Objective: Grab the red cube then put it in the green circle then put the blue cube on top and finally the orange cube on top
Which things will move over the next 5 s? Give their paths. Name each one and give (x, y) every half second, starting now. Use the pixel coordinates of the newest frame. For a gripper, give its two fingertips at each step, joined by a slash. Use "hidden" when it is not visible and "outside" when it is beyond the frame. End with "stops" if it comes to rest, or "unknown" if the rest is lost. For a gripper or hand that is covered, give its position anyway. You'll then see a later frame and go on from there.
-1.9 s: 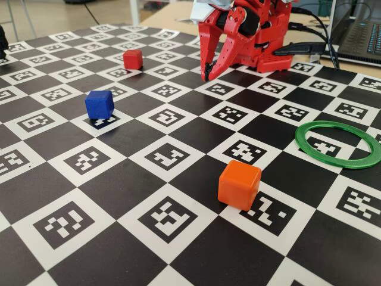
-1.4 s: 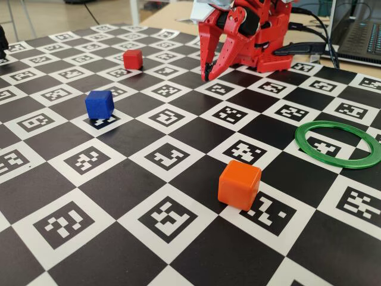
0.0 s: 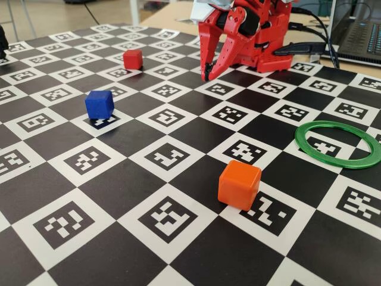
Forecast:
red robot gripper: (211, 80)/(205, 81) (211, 80)/(206, 81) (204, 52)/(200, 53) outside outside outside outside (112, 41)/(144, 35) (111, 59)/(143, 52) (113, 67)/(142, 58) (117, 69)/(140, 58)

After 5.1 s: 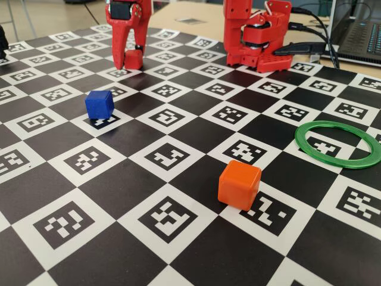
red cube: (133, 60) (133, 60) (133, 60) (133, 59) (133, 55) (135, 37) (160, 13) (237, 19) (320, 33) (353, 54) (349, 76)
red robot gripper: (119, 70)/(140, 58) (120, 72)/(139, 59) (120, 72)/(137, 59) (124, 71)/(137, 60) (128, 66)/(137, 57) (126, 48)/(139, 39) (148, 26)/(165, 16) (224, 32)/(241, 21) (311, 49)/(321, 35) (345, 72)/(352, 56) (340, 95)/(348, 79)

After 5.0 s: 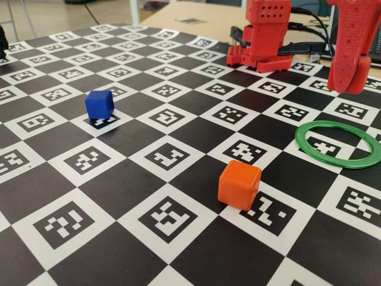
red cube: (349, 74) (346, 101) (345, 118) (346, 128) (344, 128) (342, 129) stops
red robot gripper: (341, 93)/(348, 77) (338, 119)/(345, 103) (337, 136)/(345, 119) (338, 145)/(346, 128) (336, 146)/(345, 129) (334, 146)/(343, 129) (330, 149)/(339, 132) (330, 150)/(341, 132) (333, 149)/(347, 125) (343, 128)/(355, 100) (338, 96)/(350, 69)

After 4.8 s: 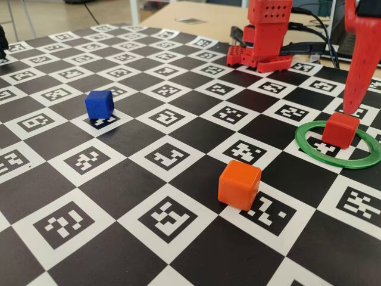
red robot gripper: (348, 115)/(360, 85) (323, 67)/(335, 45) (208, 59)/(237, 43) (118, 57)/(166, 45) (67, 64)/(128, 54) (57, 84)/(117, 72) (62, 105)/(117, 90) (63, 116)/(115, 100) (68, 121)/(114, 103) (75, 121)/(111, 101) (80, 120)/(108, 99)

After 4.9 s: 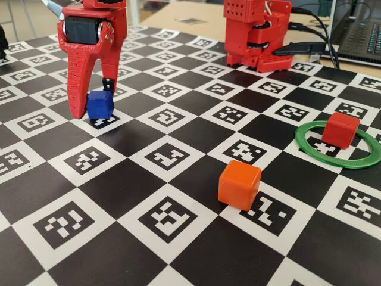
blue cube: (99, 105) (99, 105) (99, 105) (99, 105) (103, 104) (117, 85) (162, 59) (226, 35) (287, 17) (340, 22) (364, 46)
red robot gripper: (79, 119)/(108, 98) (84, 124)/(107, 102) (84, 126)/(105, 104) (86, 124)/(103, 104) (94, 119)/(105, 104) (106, 99)/(119, 84) (149, 72)/(165, 57) (210, 47)/(229, 33) (270, 31)/(290, 15) (325, 36)/(340, 20) (351, 59)/(361, 43)

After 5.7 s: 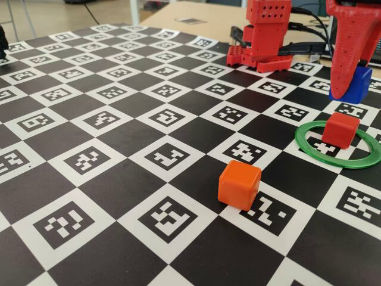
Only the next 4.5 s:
blue cube: (351, 84) (357, 83) (360, 85) (357, 92) (356, 94) (353, 97) (356, 101) (354, 104) (350, 106) (348, 107)
red robot gripper: (337, 98)/(351, 82) (345, 97)/(356, 81) (349, 99)/(358, 83) (346, 106)/(356, 89) (346, 108)/(355, 92) (343, 110)/(352, 94) (347, 114)/(355, 98) (344, 117)/(353, 101) (339, 119)/(350, 103) (344, 122)/(355, 102)

